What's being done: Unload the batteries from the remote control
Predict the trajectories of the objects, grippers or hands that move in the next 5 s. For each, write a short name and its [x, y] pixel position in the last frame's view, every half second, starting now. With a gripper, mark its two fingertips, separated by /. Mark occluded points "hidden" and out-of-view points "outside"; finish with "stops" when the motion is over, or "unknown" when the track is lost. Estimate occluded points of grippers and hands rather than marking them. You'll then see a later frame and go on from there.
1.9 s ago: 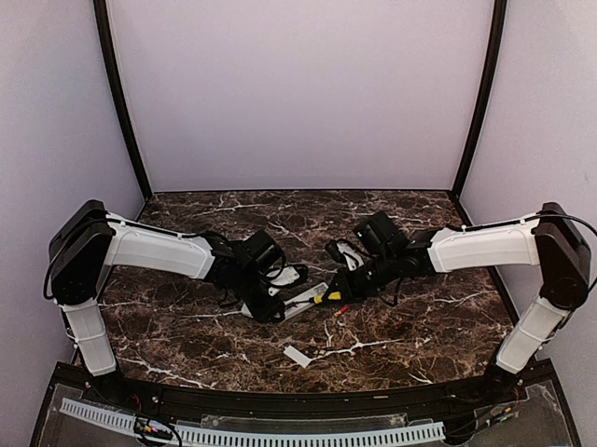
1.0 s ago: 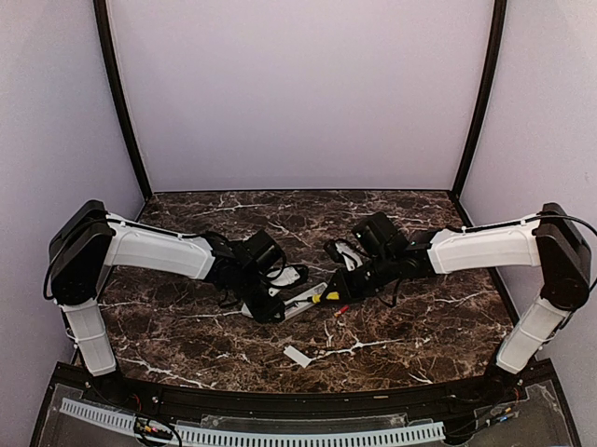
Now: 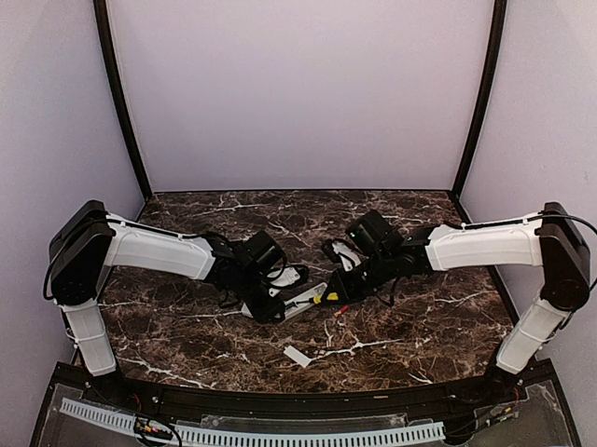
robot's right gripper: [324, 300]/[329, 299] [322, 300]/[327, 299] [321, 302]/[326, 300] [322, 303]/[327, 302] [322, 303]/[326, 304] [323, 303]/[326, 303] [320, 292]/[324, 292] [330, 301]/[334, 301] [327, 304]/[332, 304] [324, 305]/[328, 305] [310, 304]/[314, 304]

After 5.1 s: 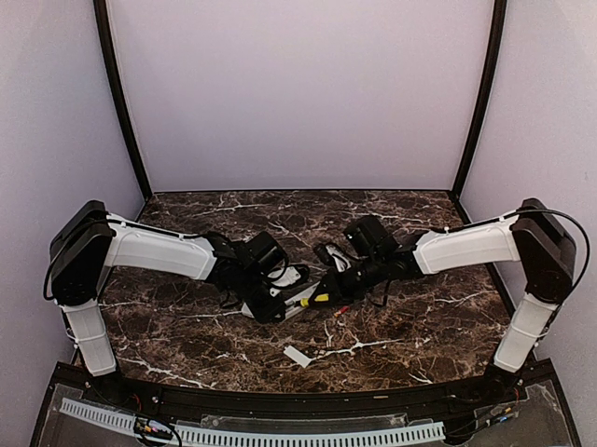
yellow-handled screwdriver: [310, 301] [313, 288] [328, 287] [334, 298] [328, 303] [327, 295] [327, 287] [325, 292] [324, 297] [321, 299] [318, 301]
robot's left gripper: [276, 310]/[283, 320] [275, 308]/[283, 317] [275, 287]/[290, 303] [274, 280]/[291, 290] [276, 296]/[292, 302] [278, 307]/[292, 313] [288, 312]/[300, 315] [282, 294]/[292, 294] [283, 300]/[292, 300] [288, 309]/[296, 309] [290, 311]/[296, 312]
robot's right gripper: [310, 303]/[314, 303] [309, 294]/[313, 294] [330, 281]/[335, 281] [335, 305]/[341, 306] [330, 305]/[336, 305] [331, 298]/[337, 298] [328, 289]/[333, 289] [334, 292]/[340, 292] [325, 300]/[331, 300] [319, 304]/[325, 304] [318, 304]/[325, 303]

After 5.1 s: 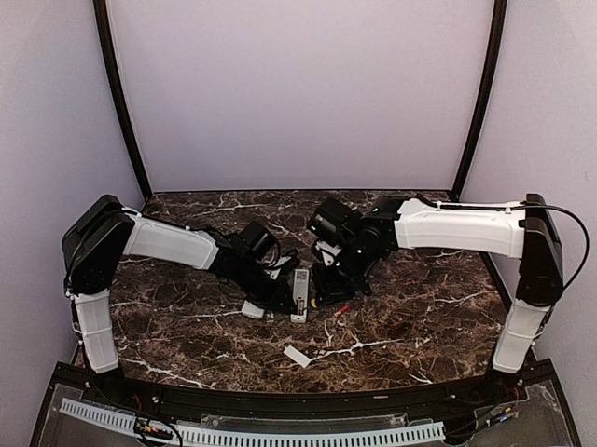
yellow-handled screwdriver: [317, 301] [317, 302] [317, 304] [319, 299] [324, 291] [329, 294] [333, 300] [327, 302] [327, 304] stops
robot's left gripper: [291, 312]/[296, 312] [291, 312]/[295, 313] [291, 312]/[294, 313] [291, 312]/[293, 313] [292, 312]/[294, 312] [302, 315]/[305, 315] [295, 301]/[304, 301] [288, 280]/[301, 280] [293, 290]/[306, 292] [295, 294]/[306, 296] [296, 294]/[304, 296]
robot's right gripper: [318, 304]/[325, 303] [315, 303]/[322, 302] [318, 306]/[325, 307] [322, 306]/[327, 308] [322, 292]/[327, 294] [333, 304]/[340, 305] [334, 302]/[341, 302] [328, 306]/[334, 305] stops

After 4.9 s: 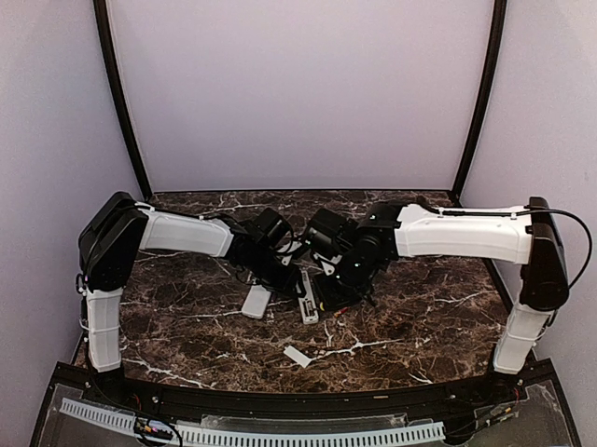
yellow-handled screwdriver: [324, 305] [323, 306] [329, 307] [330, 306] [324, 304] [326, 300] [326, 291] [326, 290] [324, 298] [321, 296] [317, 291]
robot's left gripper: [296, 294]/[304, 296] [296, 294]/[304, 296] [296, 294]/[304, 296] [297, 294]/[305, 296] [297, 298]/[305, 300] [294, 293]/[303, 295] [286, 289]/[294, 291] [278, 273]/[287, 274] [269, 274]/[279, 275] [245, 287]/[258, 286] [247, 294]/[259, 293]
robot's right gripper: [326, 308]/[333, 306] [323, 309]/[330, 307] [331, 310]/[337, 311] [330, 311]/[336, 312] [322, 304]/[327, 306] [325, 302]/[330, 303] [328, 300]/[333, 302] [327, 292]/[333, 293] [324, 301]/[330, 302] [320, 300]/[326, 301] [309, 296]/[314, 298]

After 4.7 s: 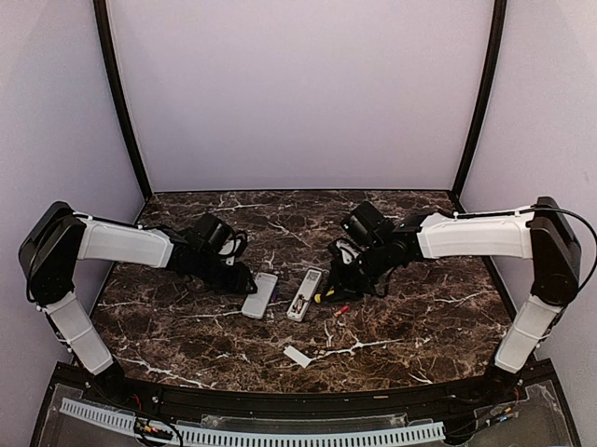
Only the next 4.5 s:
yellow-handled screwdriver: [321, 296] [315, 288] [317, 280] [349, 267] [363, 248] [356, 253] [351, 258] [355, 256] stops
small slim battery: [299, 305] [299, 305] [294, 314] [274, 353] stops
robot's left gripper: [243, 290]/[256, 290] [250, 296]/[261, 295] [249, 292]/[261, 291] [235, 265]/[250, 263] [207, 229]/[223, 223] [204, 225]/[221, 219] [205, 227]/[221, 221] [196, 224]/[216, 217] [126, 228]/[146, 214] [113, 233]/[140, 224]
robot's right gripper: [321, 299]/[327, 301] [305, 293]/[309, 295] [315, 280]/[320, 282] [350, 269]/[354, 270] [364, 248]/[368, 249] [353, 247]/[357, 248] [350, 247]/[365, 249] [352, 225]/[380, 228] [432, 204]/[459, 214] [461, 220]/[492, 225]

